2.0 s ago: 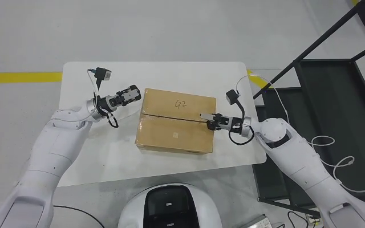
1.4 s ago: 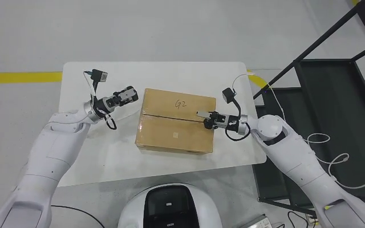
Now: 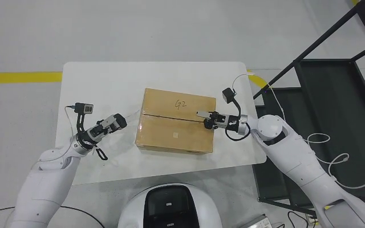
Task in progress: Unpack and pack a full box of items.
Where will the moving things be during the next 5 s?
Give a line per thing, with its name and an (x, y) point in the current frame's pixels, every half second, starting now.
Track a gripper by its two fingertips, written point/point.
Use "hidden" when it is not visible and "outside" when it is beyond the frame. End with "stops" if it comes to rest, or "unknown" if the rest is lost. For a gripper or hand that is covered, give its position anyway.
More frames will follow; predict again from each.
clear tape strip: (119, 124) (119, 124) (119, 124) (119, 121) (121, 116) (128, 110) (138, 112) (145, 113) (152, 113) (156, 112) (152, 112)
robot's left gripper: (126, 117)/(113, 118) (126, 126)/(104, 118) (131, 130)/(113, 116) (130, 127)/(115, 114) (116, 114)/(116, 114) (136, 111)/(136, 111) (151, 115)/(151, 115) (160, 117)/(160, 117) (162, 117)/(174, 118) (169, 117)/(179, 120) (159, 114)/(164, 115)
robot's right gripper: (197, 112)/(203, 121) (197, 112)/(203, 121) (197, 112)/(203, 121) (197, 112)/(203, 121) (197, 112)/(203, 121) (197, 112)/(203, 121) (197, 112)/(203, 121) (197, 112)/(203, 121) (197, 112)/(203, 121) (202, 109)/(206, 119) (234, 100)/(228, 113)

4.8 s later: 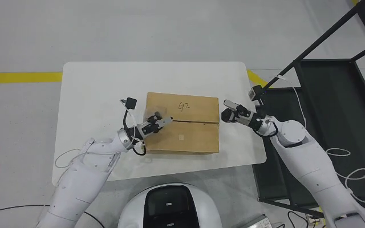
clear tape strip: (154, 112) (150, 111) (152, 111) (154, 112) (157, 113) (160, 114) (168, 114) (173, 114) (175, 114) (179, 115) (179, 119)
robot's left gripper: (164, 116)/(171, 119) (153, 112)/(159, 110) (153, 108)/(163, 107) (160, 101)/(161, 101) (169, 104)/(169, 104) (177, 113)/(177, 113) (186, 116)/(186, 116) (186, 117)/(192, 119) (192, 120)/(209, 132) (203, 120)/(217, 131) (183, 114)/(184, 126)
robot's right gripper: (225, 101)/(221, 113) (234, 101)/(228, 114) (232, 102)/(227, 115) (228, 102)/(224, 115) (228, 103)/(224, 116) (227, 103)/(224, 116) (232, 101)/(228, 115) (234, 102)/(229, 115) (243, 99)/(235, 112) (268, 96)/(253, 110) (248, 98)/(236, 109)

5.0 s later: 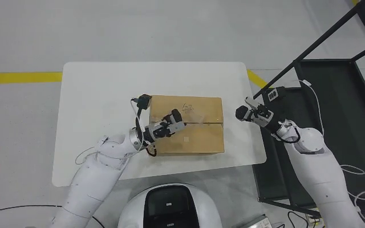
robot's left gripper: (183, 114)/(184, 126) (114, 105)/(99, 117) (100, 108)/(86, 112) (91, 107)/(76, 110) (68, 108)/(46, 109) stops
robot's right gripper: (248, 98)/(236, 109) (218, 102)/(210, 113) (171, 118)/(177, 124) (144, 121)/(155, 128) (138, 114)/(151, 122) (138, 114)/(152, 123) (156, 110)/(168, 121) (181, 104)/(188, 119) (200, 102)/(204, 118) (219, 101)/(218, 119) (254, 91)/(242, 109)

